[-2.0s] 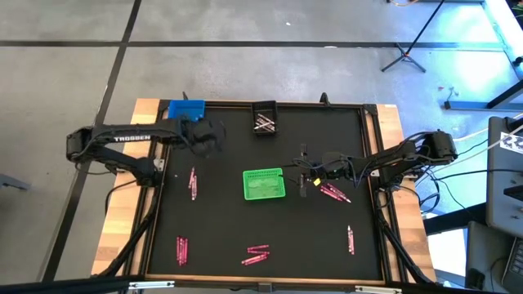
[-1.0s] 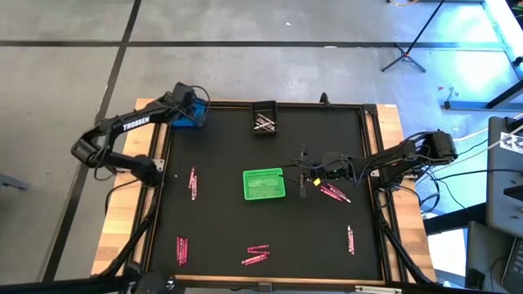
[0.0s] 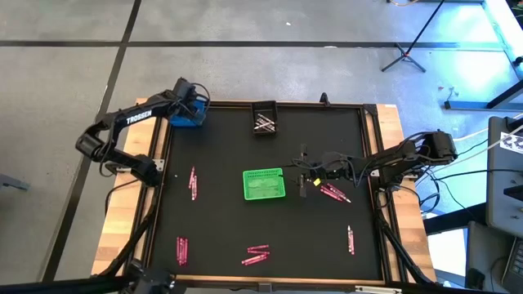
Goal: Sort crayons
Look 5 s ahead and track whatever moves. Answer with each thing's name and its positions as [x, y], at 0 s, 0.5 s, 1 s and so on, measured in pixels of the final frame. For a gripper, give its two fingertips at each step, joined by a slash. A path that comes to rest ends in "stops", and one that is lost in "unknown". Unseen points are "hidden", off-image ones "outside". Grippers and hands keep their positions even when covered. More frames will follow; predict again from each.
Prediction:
left gripper: [191, 109]/[199, 115] [197, 120]/[205, 127] [199, 144]/[205, 151] [193, 165]/[199, 171] [188, 172]/[196, 178] [186, 172]/[194, 179] [189, 167]/[196, 175] [189, 171]/[195, 179] [190, 174]/[193, 178] [194, 168]/[196, 170] [199, 159]/[201, 162]

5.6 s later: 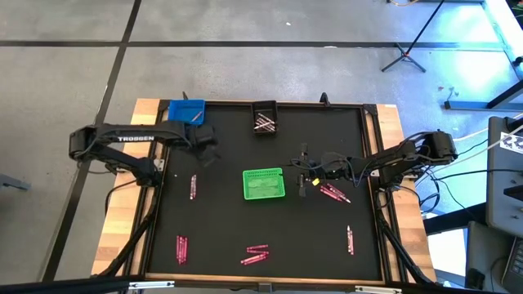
light pink crayon: [192, 188] [192, 188] [192, 188] [192, 188] [192, 188] [192, 188] [192, 188] [189, 189] [182, 191] stops
left gripper: [205, 149]/[207, 151] [200, 122]/[202, 124] [190, 110]/[192, 113] [190, 109]/[195, 113] [199, 123]/[205, 129] [204, 150]/[209, 156] [197, 175]/[203, 180] [192, 184]/[200, 186] [192, 185]/[198, 186] [196, 183]/[200, 183] [203, 170]/[207, 171]

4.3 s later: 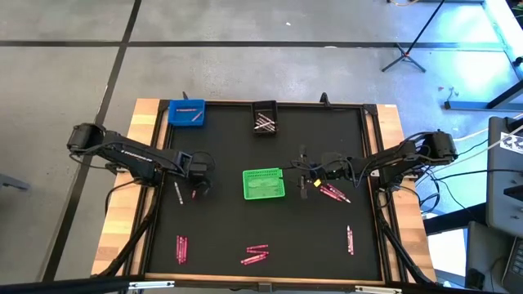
dark pink crayon: [195, 187] hidden hidden hidden [195, 114] hidden hidden [195, 115] stops
left gripper: [194, 185]/[197, 186] [200, 179]/[204, 179] [208, 149]/[211, 151] [202, 121]/[205, 123] [194, 112]/[198, 115] [196, 120]/[201, 125] [201, 140]/[207, 146] [193, 171]/[199, 176] [184, 182]/[192, 186] [182, 185]/[187, 187] [184, 185]/[187, 187]

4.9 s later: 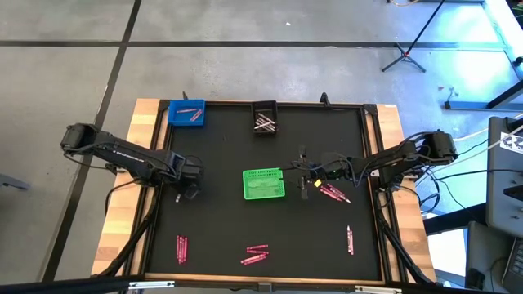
light pink crayon: [181, 192] [198, 179] [215, 165] [230, 147] [246, 130] [259, 120] [264, 123] stops
left gripper: [181, 187]/[184, 189] [197, 176]/[200, 178] [213, 164]/[216, 166] [229, 147]/[231, 149] [245, 130]/[247, 132] [258, 118]/[261, 123] [259, 123]/[262, 131] [251, 152]/[251, 161] [249, 174]/[248, 181] stops
right gripper: [279, 170]/[279, 179] [279, 170]/[279, 179] [280, 170]/[279, 179] [280, 169]/[279, 178] [281, 168]/[279, 177] [284, 166]/[280, 176] [284, 164]/[280, 173] [293, 165]/[293, 174] [320, 175]/[317, 183] [335, 185]/[331, 191] [337, 188]/[334, 191]

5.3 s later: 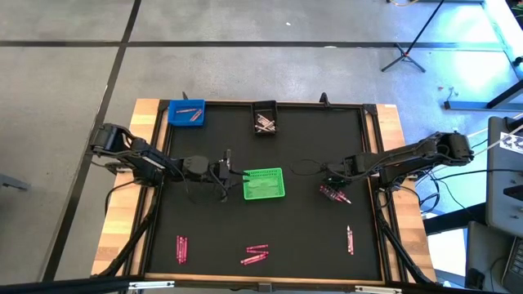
pink crayon: [336, 189] [331, 185] [288, 174] [269, 172] [266, 176] [265, 179] stops
right gripper: [337, 189]/[334, 191] [332, 184]/[329, 186] [287, 173]/[286, 175] [267, 170]/[267, 173] [264, 173]/[264, 176] [272, 174]/[272, 178] [296, 173]/[296, 179] [323, 179]/[321, 186] [339, 189]/[336, 195] stops

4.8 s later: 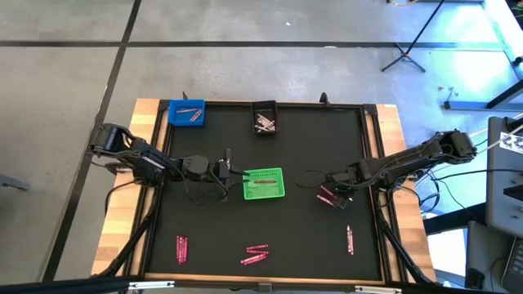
light pink crayon: [342, 195] hidden [291, 146] [280, 127] [274, 116] [271, 117] [269, 119] stops
pink crayon: [328, 202] [325, 206] [324, 209] stops
right gripper: [342, 194]/[339, 196] [333, 187]/[332, 189] [298, 152]/[297, 155] [280, 126]/[279, 128] [274, 115]/[273, 117] [283, 124]/[281, 128] [295, 137]/[293, 142] [306, 150]/[304, 156] [321, 172]/[318, 179] [330, 189]/[327, 194] [329, 189]/[327, 192]

